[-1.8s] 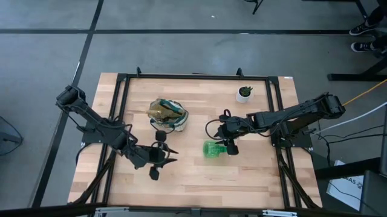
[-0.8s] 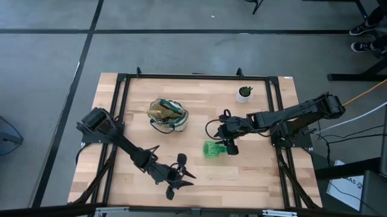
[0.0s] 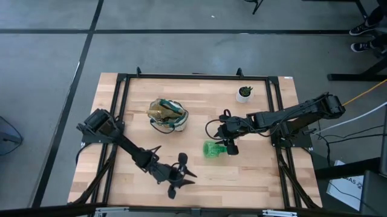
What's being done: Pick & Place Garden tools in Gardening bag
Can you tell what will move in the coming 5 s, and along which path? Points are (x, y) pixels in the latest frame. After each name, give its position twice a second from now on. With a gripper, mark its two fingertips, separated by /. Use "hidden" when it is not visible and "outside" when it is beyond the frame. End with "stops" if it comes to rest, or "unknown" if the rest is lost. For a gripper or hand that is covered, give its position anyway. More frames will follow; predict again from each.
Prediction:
green spray bottle: (216, 148) (216, 148) (216, 148) (212, 152) (207, 155) (199, 162) (197, 163) (197, 160) (198, 148) (198, 141) (198, 140)
robot's left gripper: (197, 177)/(195, 182) (194, 169)/(193, 174) (192, 168)/(192, 172) (193, 165)/(192, 170) (190, 165)/(190, 170) (187, 175)/(186, 180) (183, 183)/(181, 188) (188, 174)/(187, 179) (185, 158)/(185, 162) (183, 164)/(183, 167) (183, 164)/(183, 167)
robot's right gripper: (216, 143)/(215, 137) (216, 143)/(214, 137) (220, 141)/(219, 135) (227, 141)/(227, 135) (214, 148)/(213, 142) (193, 158)/(191, 152) (211, 167)/(207, 161) (207, 170)/(204, 164) (197, 174)/(194, 167) (207, 167)/(204, 161) (207, 143)/(207, 137)

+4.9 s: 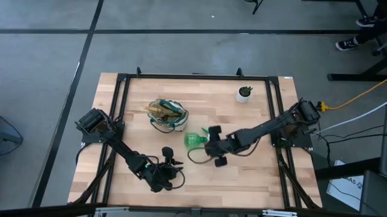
green spray bottle: (198, 139) (196, 141) (190, 146) (186, 150) (184, 150) (184, 150) (183, 151) (182, 151) (181, 151) (180, 153) (170, 132)
robot's left gripper: (183, 164)/(183, 167) (184, 164)/(183, 167) (185, 165)/(185, 169) (187, 166)/(186, 169) (191, 161)/(190, 165) (194, 151)/(193, 159) (190, 147)/(189, 156) (186, 147)/(185, 156) (185, 150)/(184, 155) (187, 154)/(186, 159) (182, 134)/(183, 140)
robot's right gripper: (209, 150)/(208, 144) (205, 133)/(206, 127) (194, 146)/(194, 140) (185, 153)/(185, 148) (198, 154)/(197, 148) (216, 164)/(213, 158) (222, 167)/(219, 161) stops

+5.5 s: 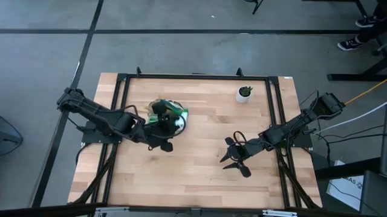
green spray bottle: (167, 119) (171, 112) (171, 107) (168, 110) (168, 115) (169, 116) (168, 116) (169, 121) (169, 125) stops
green and cream gardening bag: (169, 115) (169, 115) (169, 116) (167, 117) (164, 118) (164, 119) (164, 120) (163, 126) (162, 131) stops
robot's left gripper: (180, 119)/(181, 125) (183, 110)/(184, 115) (183, 104)/(184, 109) (176, 107)/(177, 112) (175, 114)/(176, 120) (173, 109)/(175, 119) (158, 106)/(160, 112) (158, 115)/(159, 118) (162, 113)/(163, 116) (163, 132)/(163, 135) (164, 136)/(164, 139)

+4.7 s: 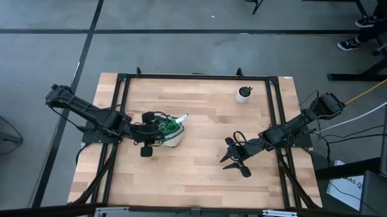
robot's left gripper: (164, 135)/(164, 138) (169, 140)/(169, 143) (166, 142)/(166, 145) (159, 126)/(158, 129) (158, 121)/(157, 124) stops
robot's right gripper: (223, 168)/(220, 162) (223, 168)/(220, 162) (223, 168)/(220, 162) (223, 168)/(220, 162) (223, 168)/(220, 162) (223, 168)/(220, 162) (223, 168)/(220, 162) (223, 168)/(220, 162) (223, 168)/(220, 162) (228, 157)/(225, 151) (226, 120)/(226, 113)

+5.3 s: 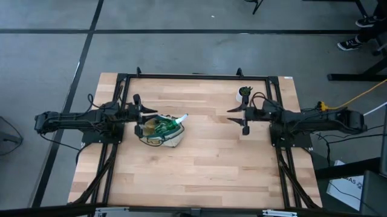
robot's right gripper: (227, 118)/(227, 111) (231, 112)/(232, 107) (233, 110)/(235, 104) stops

